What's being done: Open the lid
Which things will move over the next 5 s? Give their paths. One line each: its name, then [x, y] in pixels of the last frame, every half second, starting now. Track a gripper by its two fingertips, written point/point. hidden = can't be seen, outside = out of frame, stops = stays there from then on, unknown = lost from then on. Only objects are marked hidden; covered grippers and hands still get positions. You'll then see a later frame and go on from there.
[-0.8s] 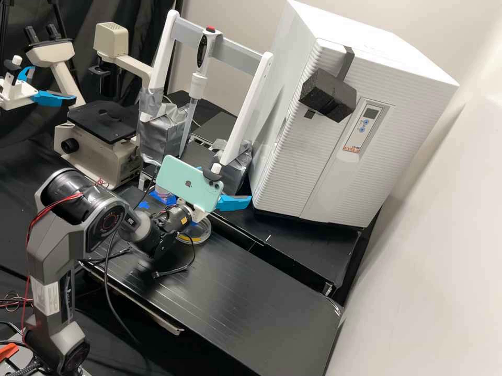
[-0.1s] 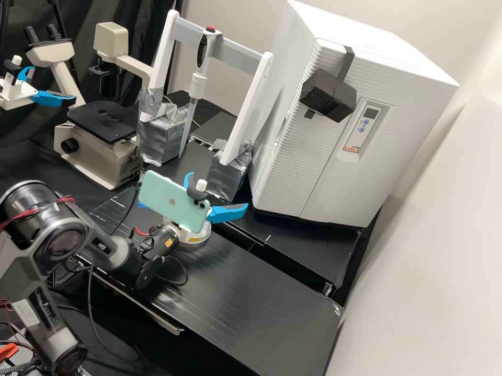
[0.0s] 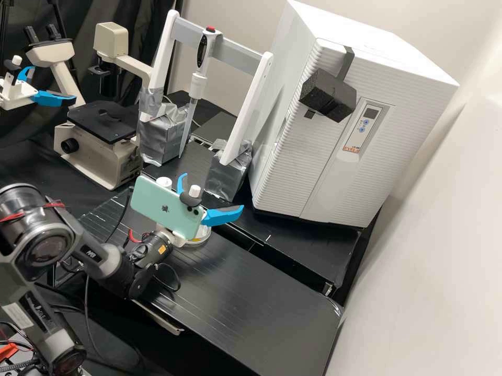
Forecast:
clear petri dish lid with blue tape: [191, 224] [191, 224] [191, 224] [191, 224] [191, 224] [191, 220] [203, 225] [224, 237] [243, 249] [241, 251] [240, 253]
robot's right gripper: [247, 210]/[207, 186] [230, 232]/[189, 209] [230, 238]/[190, 213] [226, 237]/[198, 219] [224, 235]/[196, 217] [223, 233]/[195, 215] [228, 232]/[200, 212] [267, 258]/[242, 231] [272, 269]/[249, 242] [272, 273]/[249, 246] [272, 281]/[240, 242]

